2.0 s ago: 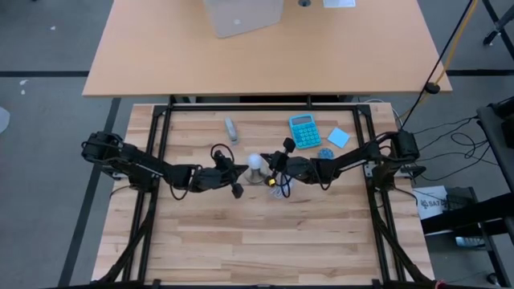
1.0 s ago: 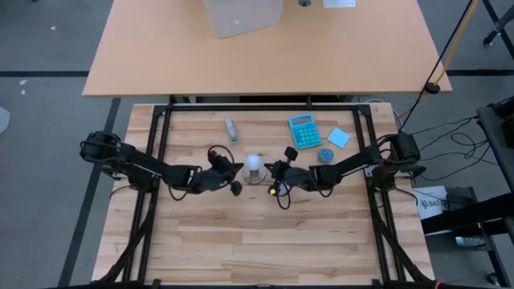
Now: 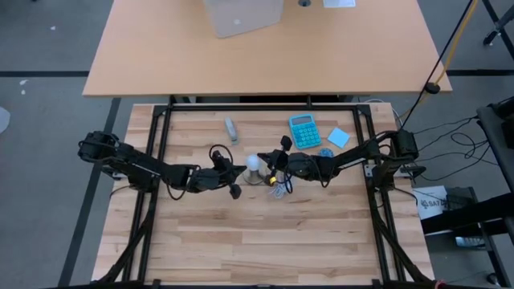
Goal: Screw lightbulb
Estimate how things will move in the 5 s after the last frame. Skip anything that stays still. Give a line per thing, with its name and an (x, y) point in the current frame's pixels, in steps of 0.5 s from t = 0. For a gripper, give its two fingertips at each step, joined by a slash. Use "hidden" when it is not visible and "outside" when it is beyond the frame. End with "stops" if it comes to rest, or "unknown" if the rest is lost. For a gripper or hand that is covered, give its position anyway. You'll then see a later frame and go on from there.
robot's left gripper: (246, 166)/(246, 166) (242, 160)/(242, 160) (240, 158)/(240, 158) (241, 165)/(241, 165) (244, 170)/(244, 170) (242, 161)/(242, 161) (241, 155)/(241, 155) (242, 165)/(242, 165) (241, 178)/(241, 178) (245, 177)/(245, 177) (246, 176)/(246, 176)
robot's right gripper: (257, 155)/(257, 155) (257, 163)/(257, 163) (260, 172)/(260, 172) (261, 156)/(261, 156) (257, 154)/(257, 154) (256, 161)/(256, 161) (258, 172)/(258, 172) (258, 159)/(258, 159) (255, 156)/(255, 156) (252, 155)/(252, 155) (250, 158)/(250, 158)

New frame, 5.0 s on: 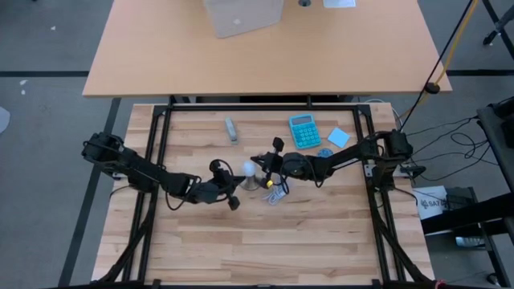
white light bulb: (249, 169) (246, 172) (243, 175) stops
round silver lamp base with socket: (251, 180) (248, 183) (245, 186) stops
bundled white power cord: (275, 193) (257, 201) (238, 209) (227, 215) (227, 215) (228, 216) (229, 215) (223, 207) (214, 197) (211, 195) (209, 194)
robot's left gripper: (246, 176)/(246, 176) (244, 174)/(244, 174) (238, 165)/(238, 165) (238, 168)/(238, 168) (236, 176)/(236, 176) (238, 184)/(238, 184) (242, 183)/(242, 183) (238, 172)/(238, 172) (236, 173)/(236, 173) (233, 180)/(233, 180) (237, 178)/(237, 178)
robot's right gripper: (250, 158)/(250, 158) (251, 162)/(251, 162) (250, 172)/(250, 172) (253, 172)/(253, 172) (251, 164)/(251, 164) (250, 165)/(250, 165) (249, 168)/(249, 168) (251, 174)/(251, 174) (253, 176)/(253, 176) (249, 166)/(249, 166) (249, 170)/(249, 170)

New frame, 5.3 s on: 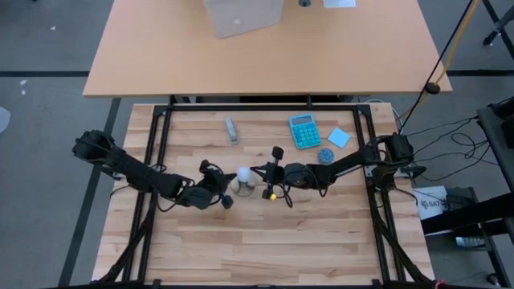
white light bulb: (243, 175) (240, 179) (240, 178) (240, 175) (242, 173) (245, 170) (248, 168) (251, 167) (253, 166) stops
round silver lamp base with socket: (243, 185) (242, 189) (242, 188) (243, 187) (244, 184) (245, 182) (248, 180) (252, 179) (253, 178) stops
bundled white power cord: (207, 193) (231, 158) (234, 157) stops
robot's left gripper: (237, 172)/(237, 172) (234, 164)/(234, 164) (234, 182)/(234, 182) (237, 180)/(237, 180) (234, 173)/(234, 173) (233, 175)/(233, 175) (237, 177)/(237, 177) (247, 173)/(247, 173) (248, 172)/(248, 172) (251, 175)/(251, 175) (243, 166)/(243, 166)
robot's right gripper: (250, 172)/(250, 172) (251, 184)/(251, 184) (251, 173)/(251, 173) (247, 172)/(247, 172) (248, 181)/(248, 181) (252, 177)/(252, 177) (254, 174)/(254, 174) (256, 176)/(256, 176) (263, 185)/(263, 185) (267, 186)/(267, 186) (274, 182)/(274, 182)

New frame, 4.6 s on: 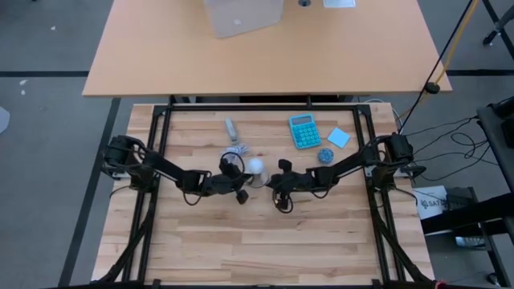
robot's left gripper: (252, 175)/(252, 175) (240, 164)/(240, 164) (232, 166)/(233, 168) (236, 168)/(241, 174) (239, 164)/(245, 171) (239, 163)/(244, 169) (241, 164)/(241, 164) (237, 157)/(237, 157) (206, 153)/(206, 153) (210, 157)/(210, 157) (223, 158)/(223, 158)
robot's right gripper: (266, 185)/(266, 185) (275, 181)/(275, 181) (273, 175)/(273, 174) (265, 179)/(267, 170) (262, 177)/(266, 167) (263, 182)/(266, 172) (268, 173)/(269, 171) (268, 172)/(268, 172) (269, 173)/(269, 173) (268, 170)/(268, 170) (268, 168)/(268, 168)

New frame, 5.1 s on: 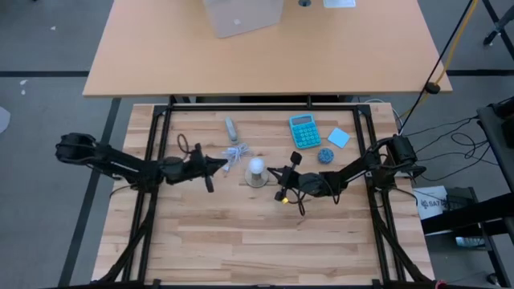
robot's left gripper: (228, 161)/(228, 161) (233, 162)/(234, 163) (236, 169)/(238, 174) (248, 172)/(252, 181) (249, 170)/(253, 178) (249, 174)/(251, 178) (249, 175)/(249, 175) (245, 170)/(245, 170) (243, 172)/(243, 172) (241, 175)/(241, 175) (239, 175)/(239, 175)
robot's right gripper: (267, 168)/(267, 168) (265, 172)/(265, 171) (264, 176)/(267, 168) (266, 180)/(270, 169) (268, 179)/(273, 168) (266, 178)/(269, 171) (268, 175)/(268, 174) (267, 177)/(267, 177) stops

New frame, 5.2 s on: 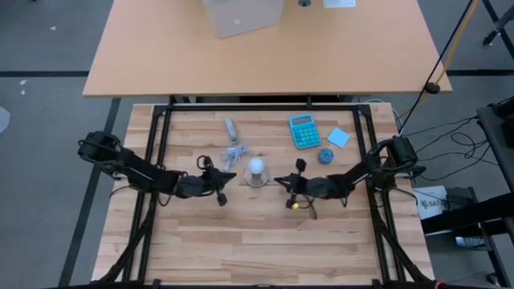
robot's left gripper: (237, 174)/(237, 174) (237, 171)/(237, 172) (244, 171)/(248, 179) (255, 170)/(261, 181) (262, 166)/(268, 175) (263, 163)/(269, 171) stops
robot's right gripper: (274, 179)/(274, 179) (270, 176)/(270, 175) (269, 175)/(271, 168) (268, 177)/(272, 166) (268, 177)/(272, 167) (268, 177)/(272, 167) (268, 177)/(272, 167) (269, 173)/(274, 163) (264, 172)/(271, 159) (263, 171)/(271, 157) (264, 170)/(274, 154)

